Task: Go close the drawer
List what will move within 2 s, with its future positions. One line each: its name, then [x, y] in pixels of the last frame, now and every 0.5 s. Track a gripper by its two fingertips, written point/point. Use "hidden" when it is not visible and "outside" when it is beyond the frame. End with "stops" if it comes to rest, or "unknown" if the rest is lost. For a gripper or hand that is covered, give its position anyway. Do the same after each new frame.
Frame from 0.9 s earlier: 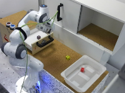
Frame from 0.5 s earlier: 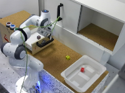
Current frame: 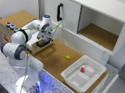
gripper: [51, 40]/[45, 37] [51, 43]/[46, 40] [51, 44]/[46, 40] [48, 42]/[46, 41] [47, 42]/[46, 41]

